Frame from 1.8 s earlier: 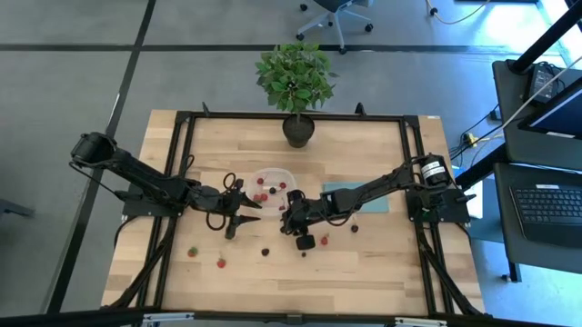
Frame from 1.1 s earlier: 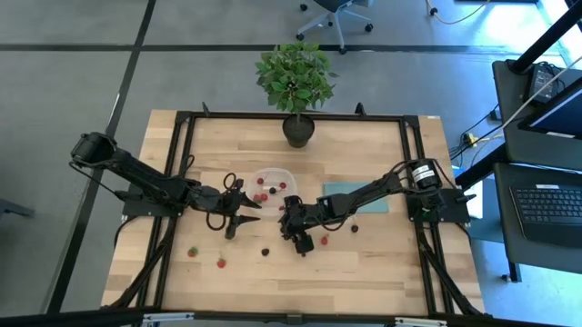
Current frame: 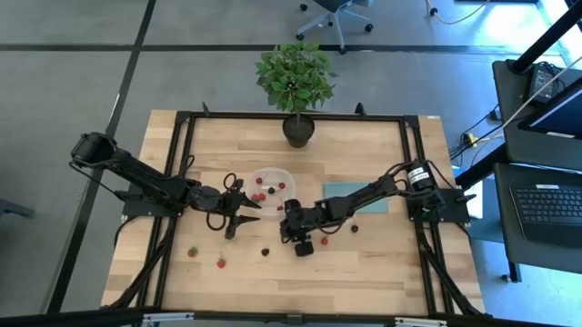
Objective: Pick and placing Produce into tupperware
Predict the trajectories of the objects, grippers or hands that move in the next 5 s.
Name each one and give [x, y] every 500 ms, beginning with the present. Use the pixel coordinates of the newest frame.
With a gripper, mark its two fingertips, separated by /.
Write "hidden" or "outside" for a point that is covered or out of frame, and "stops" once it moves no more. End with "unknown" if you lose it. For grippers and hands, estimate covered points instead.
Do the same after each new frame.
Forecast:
robot's left gripper: [262, 209]/[261, 219] [262, 209]/[261, 219] [260, 217]/[258, 227] [260, 217]/[258, 228] [260, 217]/[258, 228] [255, 209]/[254, 219] [246, 202]/[244, 213] [236, 193]/[234, 204] stops
robot's right gripper: [283, 235]/[281, 228] [282, 229]/[280, 223] [279, 196]/[278, 190] [283, 193]/[282, 187] [279, 181]/[278, 175] [279, 178]/[279, 172] [278, 181]/[278, 175] [277, 190]/[277, 184] stops

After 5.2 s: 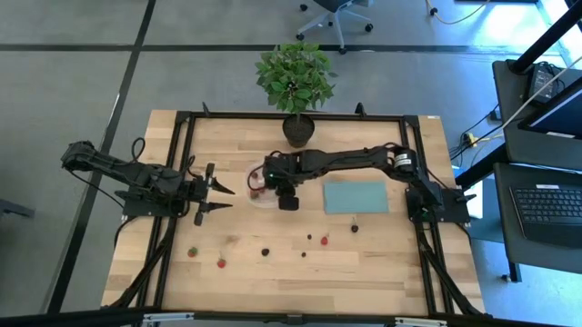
robot's right gripper: [280, 192]/[280, 184] [291, 217]/[289, 208] [299, 230]/[298, 221] [311, 230]/[310, 221] [313, 235]/[312, 226] [307, 242]/[306, 234] [308, 242]/[307, 234] [308, 239]/[308, 230] [309, 240]/[309, 232] [309, 238]/[309, 234] [286, 217]/[286, 213]

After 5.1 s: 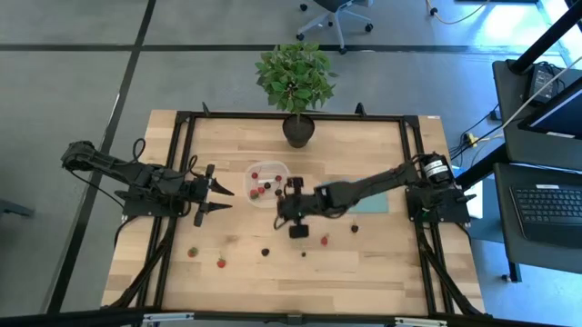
robot's right gripper: [281, 209]/[281, 206] [267, 184]/[267, 181] [270, 190]/[270, 187] [271, 192]/[271, 188] [271, 193]/[272, 187] [277, 195]/[277, 188] [294, 236]/[292, 228] [303, 261]/[301, 252] stops

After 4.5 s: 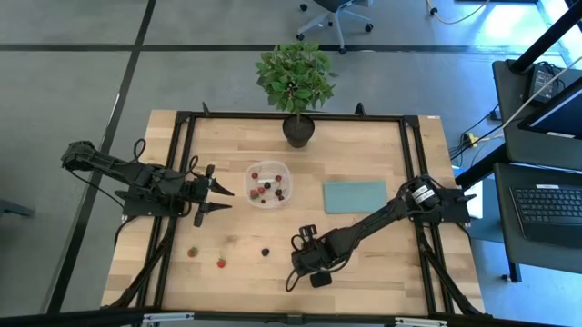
robot's right gripper: [305, 259]/[304, 254] [305, 258]/[304, 254] [292, 234]/[291, 231] [268, 192]/[267, 189] [270, 191]/[269, 188] [270, 192]/[270, 187] [270, 192]/[269, 187] [273, 191]/[272, 182] [300, 212]/[299, 201] [326, 242]/[324, 232] [326, 247]/[324, 237]

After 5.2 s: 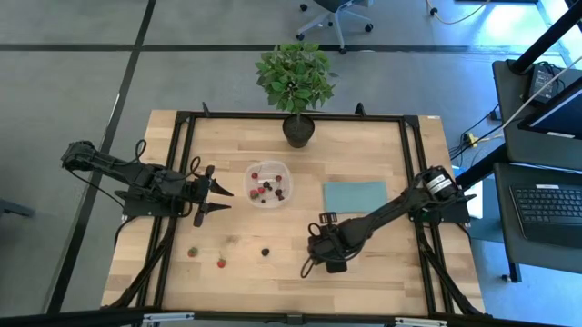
robot's right gripper: [325, 248]/[323, 238] [325, 246]/[324, 239] [316, 243]/[315, 237] [280, 219]/[279, 212] [265, 184]/[265, 177] [266, 186]/[267, 179] [272, 188]/[273, 182] [272, 189]/[273, 182] [272, 189]/[273, 182] [274, 191]/[276, 179] [307, 207]/[309, 195]

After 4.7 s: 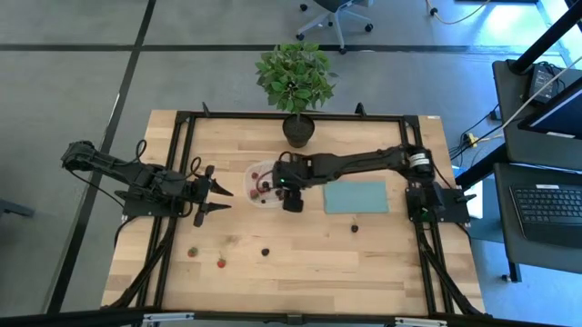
robot's right gripper: [285, 192]/[286, 181] [324, 218]/[325, 206] [352, 230]/[355, 218] [358, 227]/[367, 220] [350, 230]/[359, 224] [351, 234]/[360, 227] [351, 234]/[360, 227] [350, 233]/[358, 227] [351, 232]/[356, 228] [324, 228]/[328, 223] [281, 191]/[283, 184]

